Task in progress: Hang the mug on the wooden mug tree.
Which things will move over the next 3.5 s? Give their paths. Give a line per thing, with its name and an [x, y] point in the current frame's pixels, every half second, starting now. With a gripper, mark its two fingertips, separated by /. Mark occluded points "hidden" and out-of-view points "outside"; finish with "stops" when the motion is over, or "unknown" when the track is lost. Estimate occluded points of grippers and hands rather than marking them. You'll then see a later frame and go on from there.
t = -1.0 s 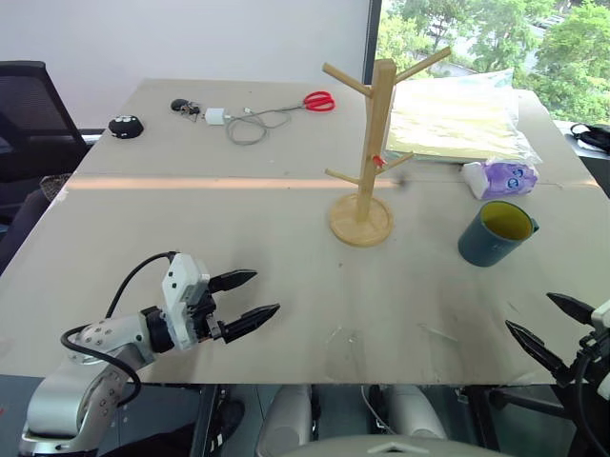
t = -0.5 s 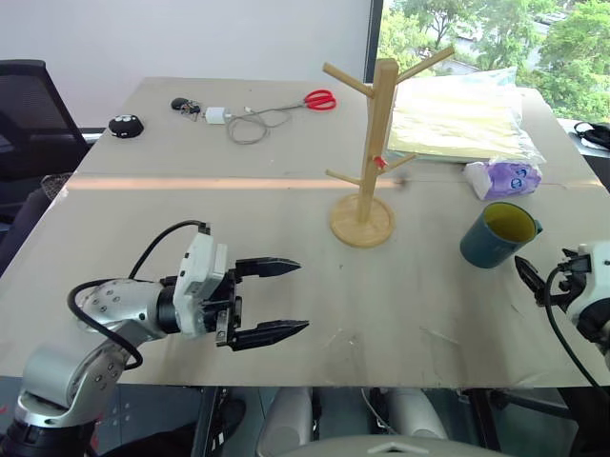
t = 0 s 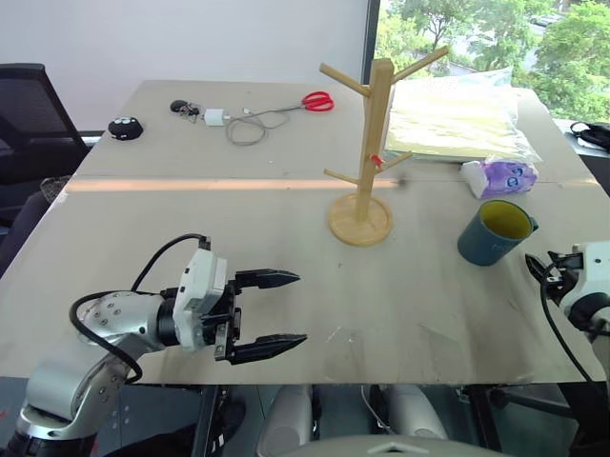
teal mug with yellow interior: [497, 233] [497, 233] [483, 229] [442, 224] [382, 210] [349, 182] [357, 202] [350, 197]
wooden mug tree: [370, 158] [370, 158] [370, 158] [370, 158] [370, 158] [359, 143] [366, 158] [366, 158]
left gripper: [300, 277]/[308, 337] [300, 273]/[309, 329] [303, 268]/[310, 328] [274, 242]/[289, 293] [254, 236]/[272, 284] [251, 244]/[270, 288] [255, 236]/[276, 282] [256, 238]/[276, 284]
right gripper: [525, 253]/[548, 251] [511, 241]/[527, 232] [502, 229]/[510, 220] [468, 212]/[473, 204] [406, 189]/[410, 182] [373, 164]/[378, 156] [387, 183]/[393, 175] [373, 175]/[380, 167]

